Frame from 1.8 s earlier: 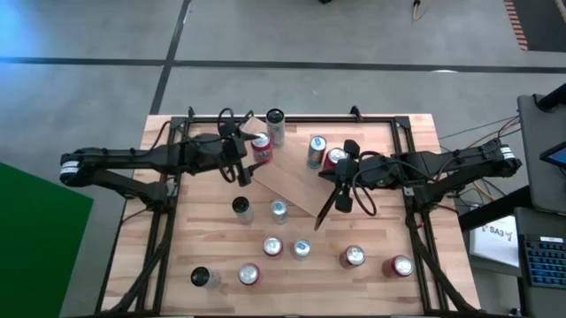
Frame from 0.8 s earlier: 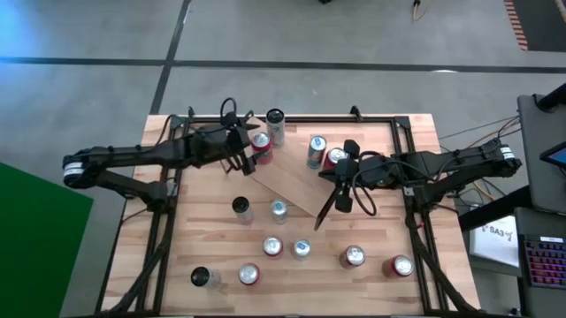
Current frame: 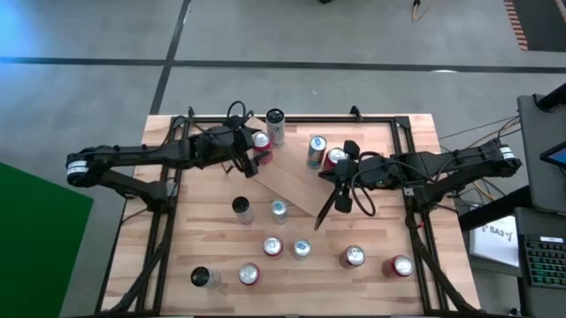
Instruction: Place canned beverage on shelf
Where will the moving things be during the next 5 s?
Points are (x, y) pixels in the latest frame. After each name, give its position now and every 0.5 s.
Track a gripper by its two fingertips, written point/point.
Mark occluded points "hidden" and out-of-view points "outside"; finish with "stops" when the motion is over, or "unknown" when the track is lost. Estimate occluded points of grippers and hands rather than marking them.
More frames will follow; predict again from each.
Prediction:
red soda can: (262, 148) (259, 147) (256, 147) (253, 147) (253, 147) (253, 147) (253, 147) (253, 147) (253, 141) (253, 135) (254, 131)
robot's left gripper: (262, 132)/(269, 152) (258, 133)/(264, 152) (253, 131)/(260, 151) (252, 131)/(259, 151) (247, 127)/(256, 148) (241, 126)/(249, 148) (247, 157)/(248, 166) (254, 162)/(254, 162) (252, 152)/(252, 152) (247, 140)/(247, 140) (247, 138)/(247, 138)

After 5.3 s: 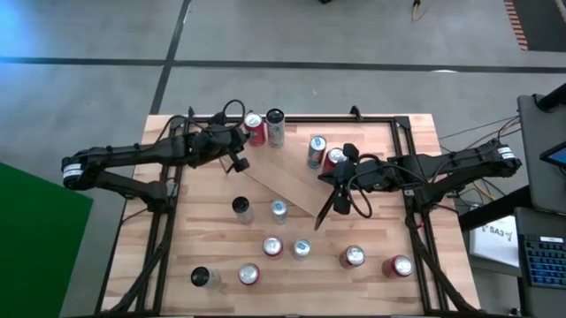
robot's left gripper: (249, 136)/(249, 136) (251, 132)/(251, 132) (246, 133)/(246, 133) (246, 151)/(246, 151) (246, 156)/(246, 156) (248, 158)/(248, 158) (249, 159)/(249, 159) (254, 158)/(254, 158) stops
robot's right gripper: (318, 177)/(318, 177) (318, 177)/(318, 177) (316, 166)/(316, 166) (330, 108)/(330, 108) (335, 99)/(335, 99) (321, 144)/(321, 144) (329, 185)/(329, 185) (337, 197)/(337, 197) (332, 199)/(332, 199) (339, 226)/(339, 226) (358, 238)/(358, 238)

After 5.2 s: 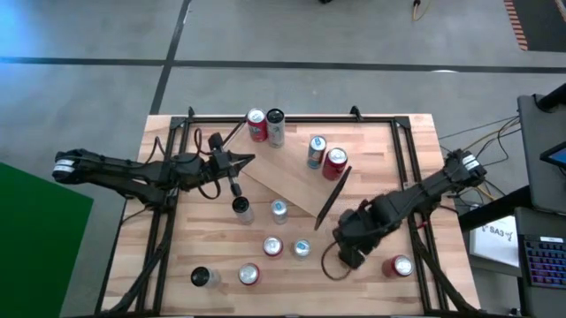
robot's right gripper: (362, 249)/(362, 249) (366, 255)/(366, 255) (357, 259)/(362, 247) (357, 265)/(359, 243) (354, 267)/(354, 245) (353, 265)/(352, 244) (354, 262)/(354, 241) (353, 256)/(356, 238) (353, 243)/(358, 225) (351, 238)/(354, 220) (351, 238)/(355, 220)

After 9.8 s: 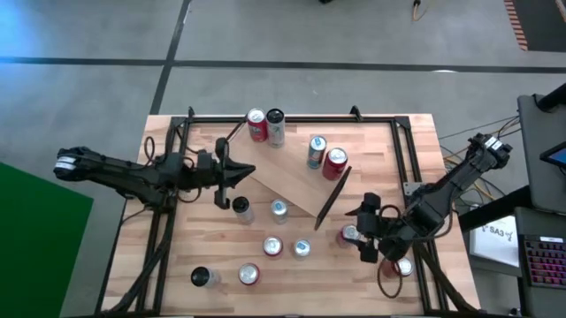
robot's right gripper: (343, 238)/(345, 216) (350, 247)/(352, 226) (351, 245)/(354, 224) stops

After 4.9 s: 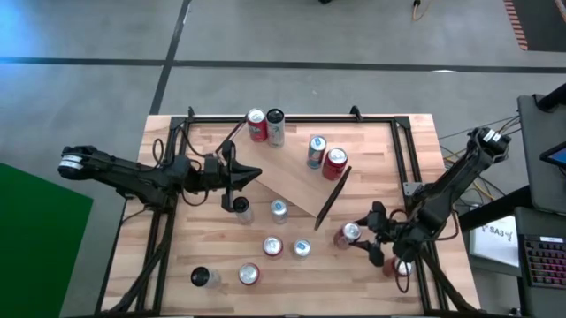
red soda can: (348, 235) (348, 234) (346, 241) (337, 242) (325, 241) (314, 223) (299, 204) (288, 188) (282, 180) (278, 174) (278, 170)
robot's left gripper: (262, 171)/(262, 171) (262, 171)/(262, 171) (262, 172)/(262, 172) (263, 173)/(263, 173) (260, 171)/(260, 171) (247, 167)/(247, 167) stops
robot's right gripper: (349, 243)/(351, 227) (351, 241)/(352, 224) (353, 246)/(352, 228) (344, 257)/(344, 236) (329, 252)/(331, 231) (316, 231)/(321, 213) (299, 210)/(305, 192) (289, 193)/(296, 176) (281, 185)/(289, 169) (276, 177)/(285, 162) (279, 173)/(287, 158)

